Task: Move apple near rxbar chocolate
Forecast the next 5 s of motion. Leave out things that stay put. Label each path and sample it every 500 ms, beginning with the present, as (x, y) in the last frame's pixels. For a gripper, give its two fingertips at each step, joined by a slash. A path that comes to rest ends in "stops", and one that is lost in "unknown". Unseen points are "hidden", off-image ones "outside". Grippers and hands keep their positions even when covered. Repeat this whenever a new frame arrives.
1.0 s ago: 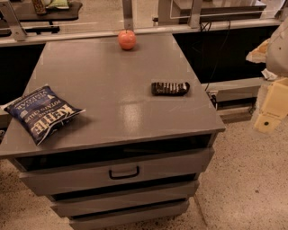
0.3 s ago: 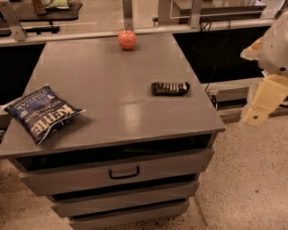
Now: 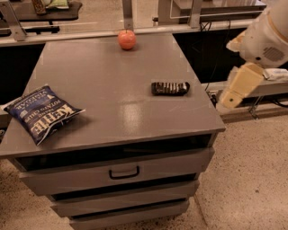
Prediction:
robot gripper: (221, 111)/(227, 46) (196, 86)/(211, 34) (183, 73)/(202, 26) (169, 67)/(191, 27) (144, 57)/(169, 28) (131, 53)/(150, 29) (124, 51)/(140, 30) (118, 50)/(132, 31) (112, 48)/(124, 31) (112, 46)/(118, 35) (114, 44)/(117, 35)

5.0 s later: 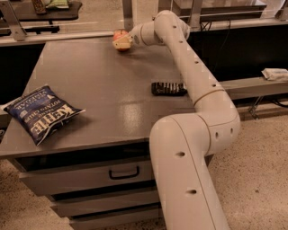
red apple: (122, 40) (130, 36) (140, 36) (149, 47) (153, 59) (160, 65) (167, 71) (170, 71) stops
robot gripper: (114, 44)/(117, 35) (122, 40)/(125, 31) (132, 41)/(136, 31) (141, 53)/(145, 40) (146, 66)/(148, 52) (153, 72)/(156, 57) (161, 78)/(163, 62) (164, 80)/(167, 62) (165, 84)/(173, 61) (176, 86)/(193, 53) (196, 82)/(213, 47)

